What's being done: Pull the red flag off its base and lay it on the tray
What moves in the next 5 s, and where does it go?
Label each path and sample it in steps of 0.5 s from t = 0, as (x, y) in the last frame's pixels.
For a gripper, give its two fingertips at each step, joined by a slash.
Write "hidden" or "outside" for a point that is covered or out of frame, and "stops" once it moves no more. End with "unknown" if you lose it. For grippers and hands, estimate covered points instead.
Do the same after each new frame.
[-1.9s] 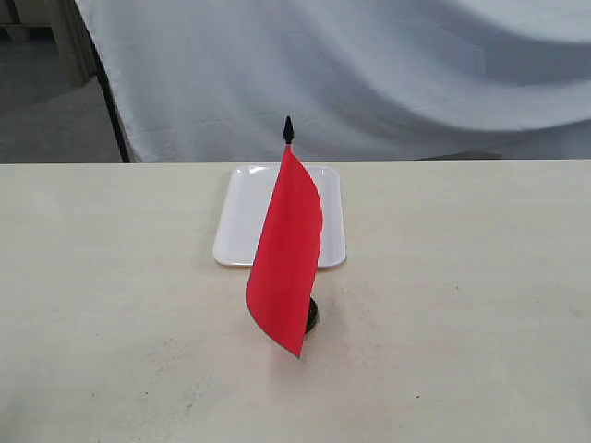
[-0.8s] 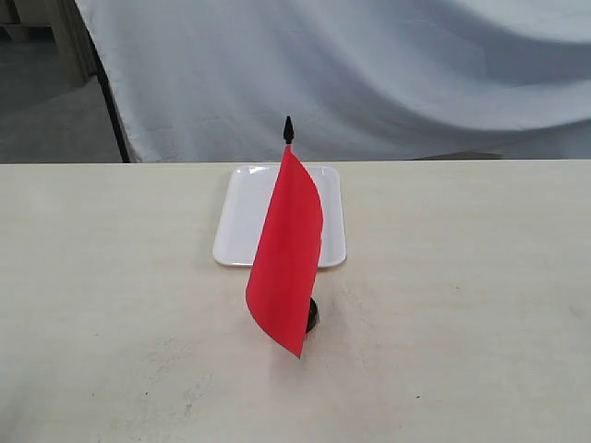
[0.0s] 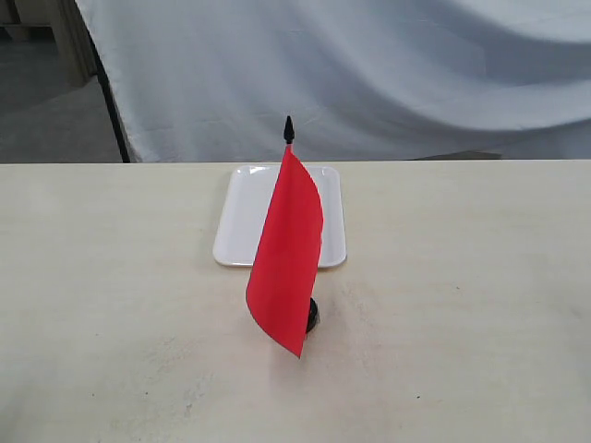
red flag: (286, 246) (286, 246) (286, 246) (282, 244) (270, 241) (271, 208) (279, 155) (295, 120) (346, 158) (319, 178) (307, 207)
robot's right gripper: outside (401, 260)/(401, 260) (350, 297)/(356, 290) (312, 322)/(354, 269) (251, 281)/(305, 235) (247, 270)/(302, 225) (278, 251)/(281, 249) (300, 135)/(304, 133) (357, 169)/(361, 167) (330, 188)/(333, 186) (306, 216)/(309, 213)

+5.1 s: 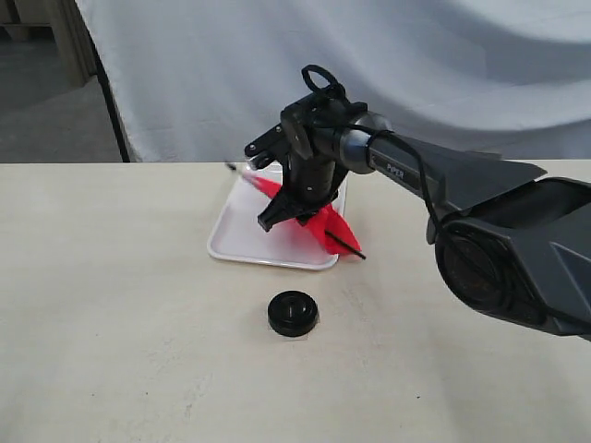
red flag: (306, 214) (301, 222) stops
robot's right gripper: (301, 220)/(314, 210) (296, 181)/(308, 174) (349, 226)/(349, 226) (556, 213)/(556, 213) outside outside outside outside outside outside outside

